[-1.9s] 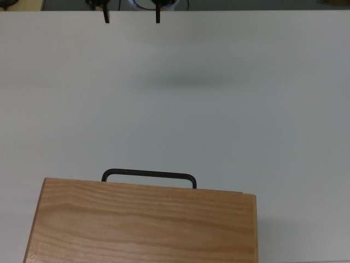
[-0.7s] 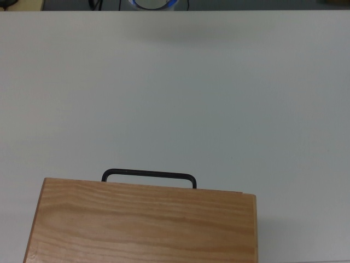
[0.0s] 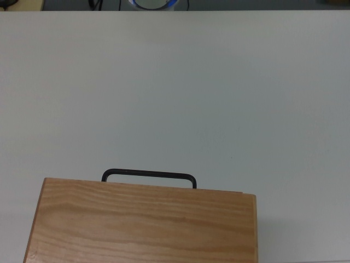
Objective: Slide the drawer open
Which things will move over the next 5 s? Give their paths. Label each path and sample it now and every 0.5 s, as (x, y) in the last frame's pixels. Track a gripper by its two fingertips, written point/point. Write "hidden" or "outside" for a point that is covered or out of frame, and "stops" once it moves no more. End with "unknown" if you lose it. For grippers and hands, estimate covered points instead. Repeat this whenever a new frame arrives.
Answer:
wooden drawer with black handle: (144, 261) (144, 261) (144, 261) (144, 261) (144, 261) (144, 261) (144, 261) (145, 254) (147, 235) (150, 208) (154, 172)
gripper: outside outside outside/(149, 6) (154, 49)/(155, 60) (152, 109)/(151, 122) (147, 149)/(147, 164) (146, 166)/(147, 177) (145, 171)/(146, 175) (145, 161)/(146, 165) (142, 128)/(143, 133) (140, 95)/(140, 101)

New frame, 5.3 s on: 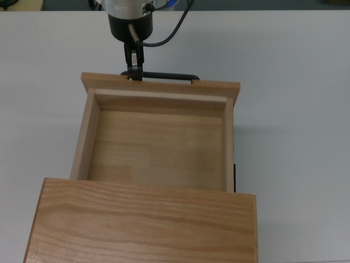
wooden drawer with black handle: (156, 151) (157, 137) stops
gripper: (138, 75)/(138, 82) (139, 61)/(139, 68) (138, 56)/(138, 63) (134, 33)/(137, 57) (123, 13)/(144, 36) (114, 17)/(153, 30) (108, 20)/(153, 21) (99, 20)/(143, 18) (99, 14)/(143, 15) (99, 3)/(143, 9) (98, 3)/(143, 9)

